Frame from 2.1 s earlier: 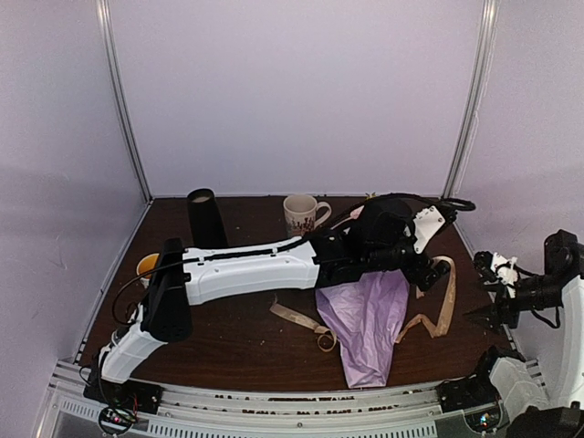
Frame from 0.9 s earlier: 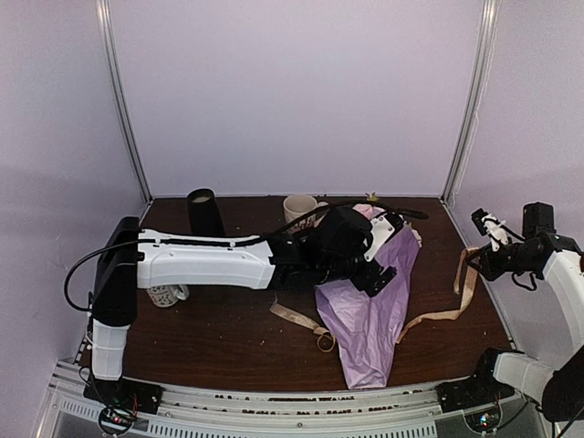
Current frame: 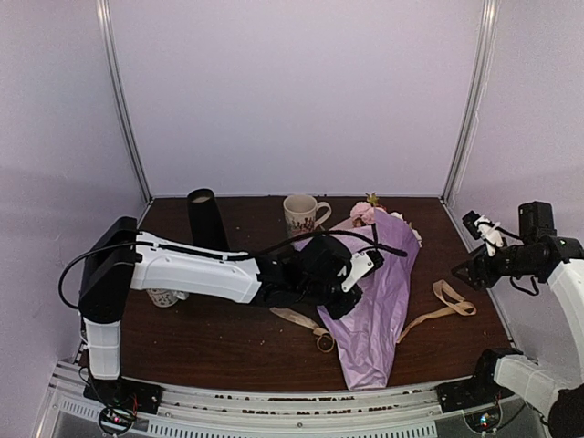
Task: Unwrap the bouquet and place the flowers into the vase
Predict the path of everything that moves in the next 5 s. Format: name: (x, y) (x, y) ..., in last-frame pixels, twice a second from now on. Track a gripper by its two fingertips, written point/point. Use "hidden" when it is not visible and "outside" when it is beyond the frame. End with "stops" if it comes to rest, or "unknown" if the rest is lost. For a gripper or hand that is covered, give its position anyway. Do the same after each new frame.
tan ribbon: (415, 320) hidden (383, 321) (383, 321) (383, 321) (383, 321) (381, 321) hidden hidden hidden hidden
purple and pink wrapping paper: (364, 294) (378, 295) (388, 298) (391, 299) (391, 299) (390, 300) (381, 304) (366, 308) (363, 308) (363, 308) (363, 318)
robot's left gripper: (359, 291)/(360, 294) (432, 311)/(433, 316) (420, 334)/(423, 361) (407, 286)/(419, 317) (383, 277)/(396, 304) (305, 255)/(329, 282) (235, 236)/(265, 255) (224, 230)/(257, 248) (235, 231)/(273, 253) (247, 243)/(282, 267) (252, 245)/(286, 268)
robot's right gripper: (453, 270)/(470, 256) (458, 251)/(477, 240) (450, 257)/(466, 245) (431, 271)/(442, 260) (415, 281)/(423, 272) (374, 293)/(376, 288) (302, 300)/(303, 292) (274, 345)/(274, 337) (341, 288)/(342, 277) (377, 332)/(375, 324) (386, 396)/(379, 387)

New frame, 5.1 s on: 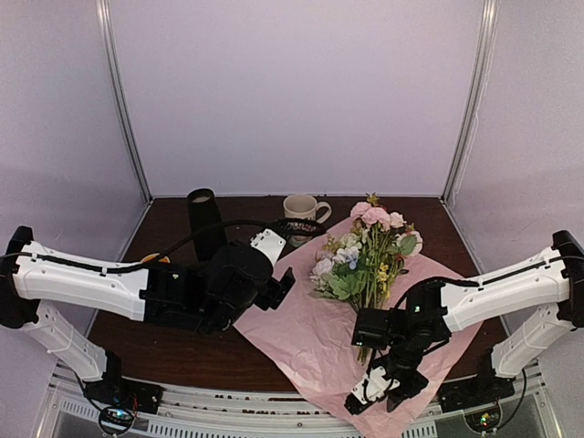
pink peony stem: (373, 255) (373, 255) (373, 255) (373, 255) (373, 255) (373, 255) (373, 255) (373, 255) (373, 255) (378, 243) (383, 228)
robot's left gripper: (255, 246)/(289, 269) (261, 249)/(300, 274) (328, 275)/(341, 286) (369, 307)/(377, 314) (360, 296)/(368, 301) (358, 308)/(365, 313) (349, 309)/(356, 314) (348, 305)/(355, 310) (347, 302)/(354, 307) (346, 298)/(354, 303) (343, 284)/(352, 290)
robot's right gripper: (390, 410)/(381, 401) (385, 414)/(377, 405) (401, 295)/(402, 282) (413, 264)/(419, 254) (413, 262)/(420, 253) (400, 274)/(406, 267) (376, 282)/(382, 280) (377, 284)/(383, 283) (373, 300)/(375, 299) (368, 300)/(372, 300) (382, 286)/(383, 286)

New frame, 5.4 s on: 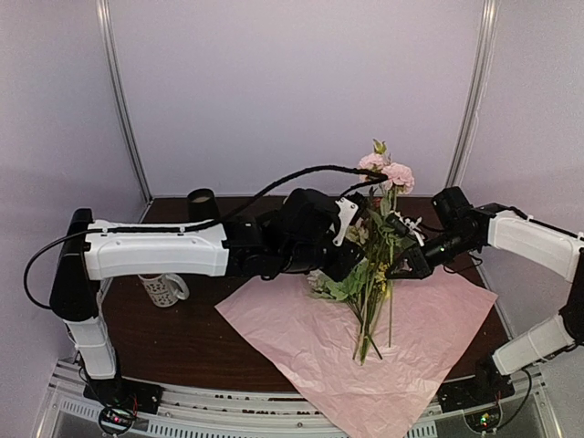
pink peony stem: (387, 217) (383, 200) (379, 203) (376, 205) (366, 192) (327, 162) (276, 125) (224, 88) (204, 94) (206, 130) (214, 150)
robot's left gripper: (348, 245)/(363, 255) (368, 241)/(382, 252) (381, 241)/(392, 250) (390, 250)/(393, 253) (385, 249)/(386, 251) (332, 192)/(333, 193) (233, 116)/(235, 117) (207, 97)/(209, 98) (203, 123)/(205, 123) (206, 156)/(208, 157) (214, 173)/(216, 174)
robot's right gripper: (387, 275)/(387, 275) (382, 270)/(382, 270) (383, 287)/(383, 286) (384, 293)/(383, 292) (391, 292)/(385, 281) (431, 278)/(426, 269) (428, 269)/(433, 259) (429, 252)/(438, 241) (427, 253)/(437, 241) (427, 256)/(436, 243) (425, 259)/(434, 246)

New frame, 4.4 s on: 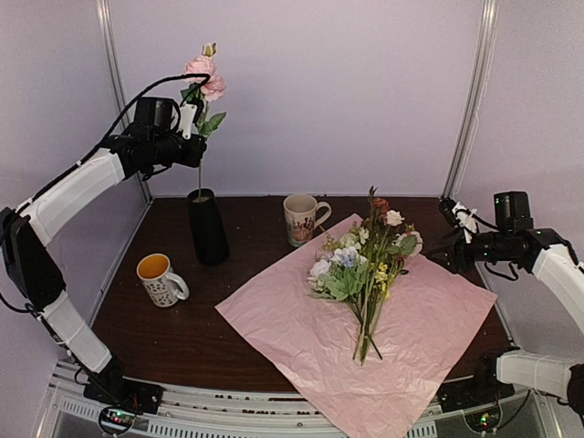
pink peony stem: (203, 122) (214, 149) (214, 153) stops
robot's left gripper: (203, 147)/(205, 148) (213, 172)/(215, 173) (212, 180)/(218, 182) (198, 179)/(213, 181) (189, 185)/(206, 188) (293, 256)/(305, 264) (347, 287)/(357, 295) (361, 299)/(370, 305) (361, 294)/(370, 298) (366, 284)/(371, 285) (368, 289)/(371, 290)
robot's right gripper: (427, 255)/(436, 243) (425, 258)/(435, 245) (423, 261)/(432, 248) (422, 263)/(431, 249) (421, 264)/(430, 251) (417, 269)/(424, 258) (409, 273)/(414, 264) (390, 288)/(394, 280) (393, 285)/(398, 277) stops

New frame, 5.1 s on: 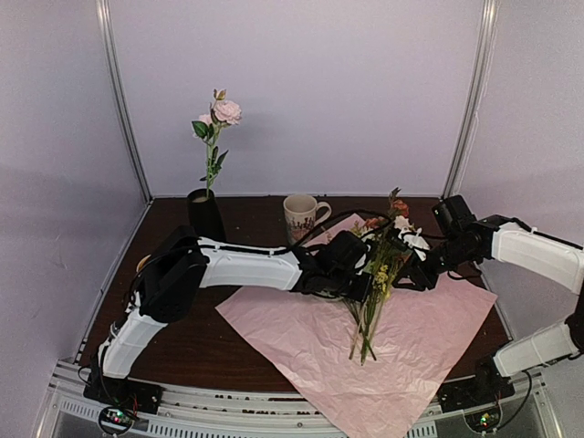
orange rose stem: (377, 258) (376, 245) (370, 201) (368, 170) (368, 168) (368, 170) (361, 175) (279, 104) (198, 86) (193, 99) (192, 114)
robot's left gripper: (368, 289)/(371, 290) (364, 279)/(364, 279) (364, 242)/(364, 242) (370, 218)/(370, 218) (366, 213)/(371, 213) (374, 191)/(376, 191) (364, 191)/(364, 191) (287, 131)/(287, 131) (203, 114)/(204, 114) (183, 82)/(184, 82) (190, 107)/(191, 107)
robot's right gripper: (394, 284)/(399, 275) (394, 284)/(399, 275) (392, 278)/(394, 263) (365, 284)/(364, 275) (360, 279)/(360, 279) (363, 288)/(362, 287) (396, 266)/(396, 252) (408, 277)/(412, 263) (410, 274)/(416, 258) stops

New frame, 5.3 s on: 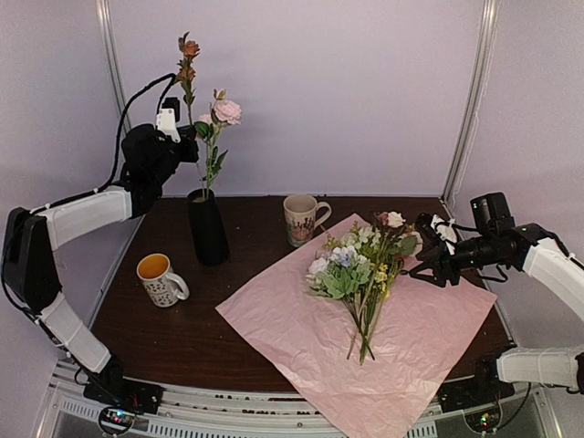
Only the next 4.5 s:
orange rose stem: (192, 124) (202, 148) (201, 156) (198, 162) stops
robot's left gripper: (195, 128)/(196, 128) (201, 153)/(202, 153) (201, 164)/(202, 164) (196, 167)/(208, 168) (186, 164)/(203, 165) (177, 178)/(197, 179) (272, 204)/(288, 211) (366, 261)/(372, 266) (367, 301)/(374, 306) (360, 305)/(368, 310)
robot's right gripper: (411, 273)/(417, 258) (411, 273)/(417, 258) (411, 274)/(417, 258) (411, 274)/(417, 259) (411, 275)/(416, 259) (410, 276)/(415, 260) (408, 271)/(417, 259) (418, 258)/(431, 249) stops

